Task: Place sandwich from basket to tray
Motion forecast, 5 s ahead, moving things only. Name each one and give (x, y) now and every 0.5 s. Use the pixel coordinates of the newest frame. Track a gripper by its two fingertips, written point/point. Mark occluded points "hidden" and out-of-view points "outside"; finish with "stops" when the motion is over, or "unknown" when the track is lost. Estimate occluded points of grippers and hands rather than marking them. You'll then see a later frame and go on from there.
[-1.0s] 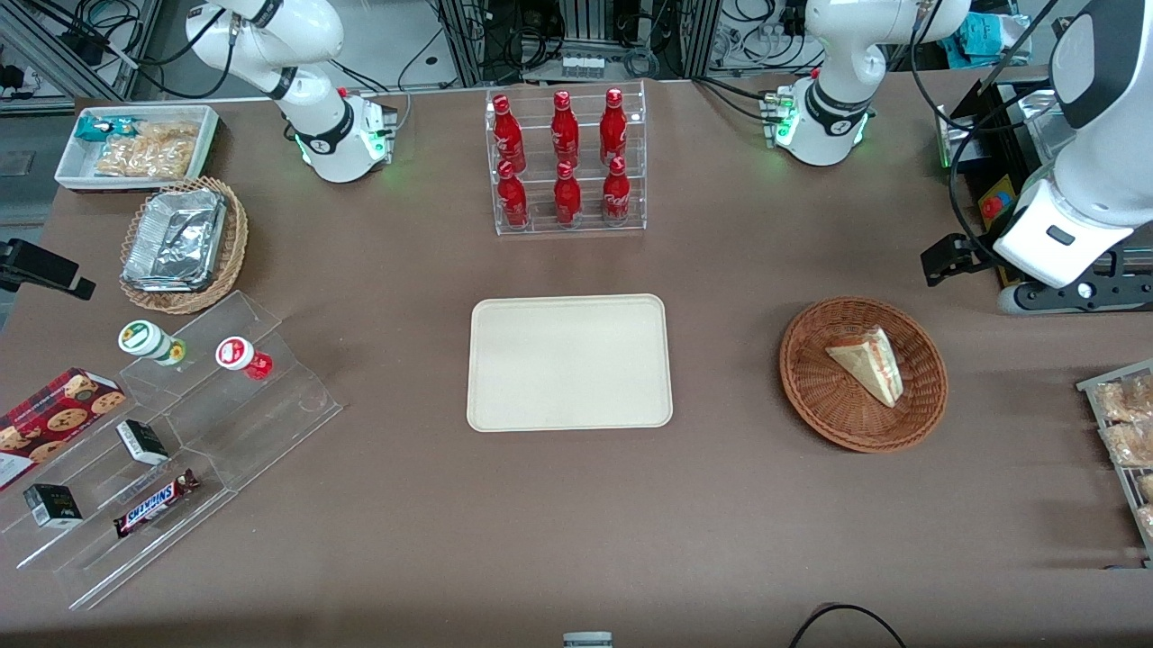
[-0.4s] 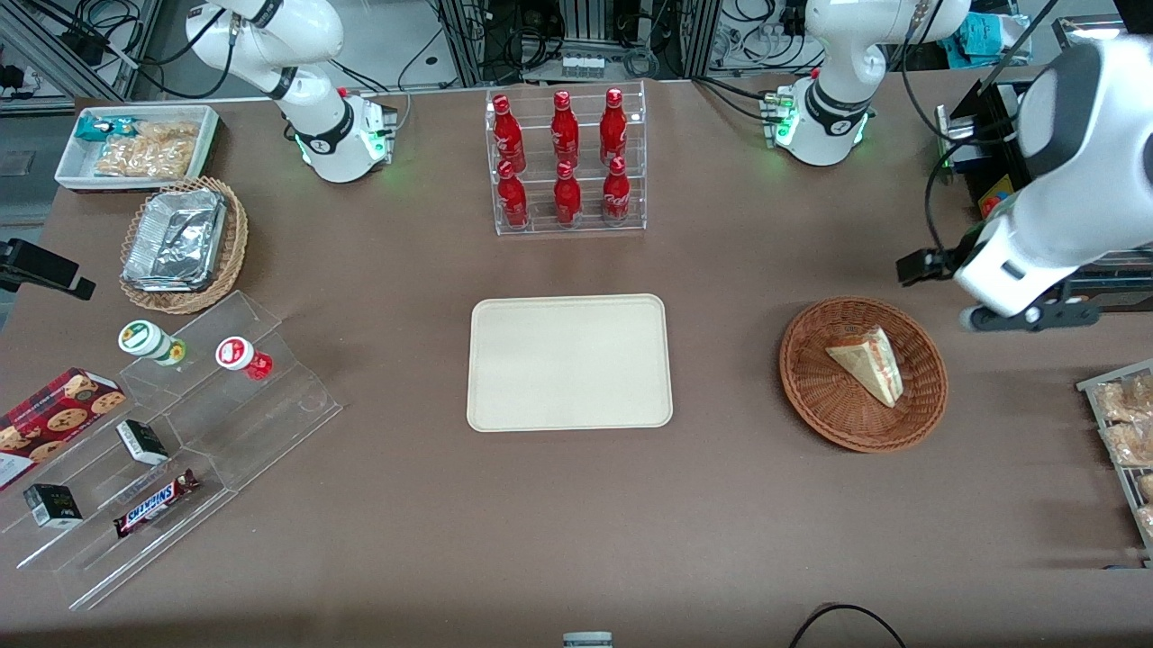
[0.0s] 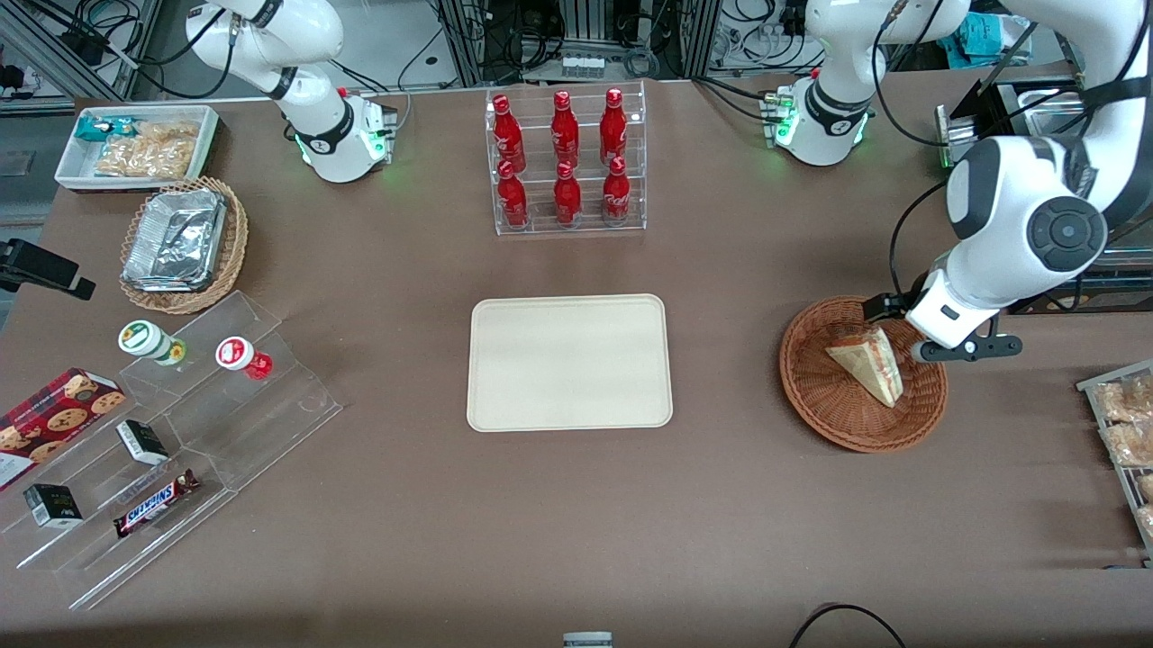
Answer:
triangular sandwich: (868, 364) (868, 364) (867, 364) (817, 367) (768, 371) (716, 374) (642, 370) (580, 367) stops
gripper: (873, 319)/(929, 314) (871, 343)/(914, 320) (858, 360)/(889, 327) (861, 355)/(875, 340) (840, 344)/(846, 340) (715, 343)/(723, 341) (611, 343)/(618, 341) (574, 340)/(581, 339) (563, 341)/(581, 337) (572, 343)/(621, 327) (672, 362)/(723, 345)

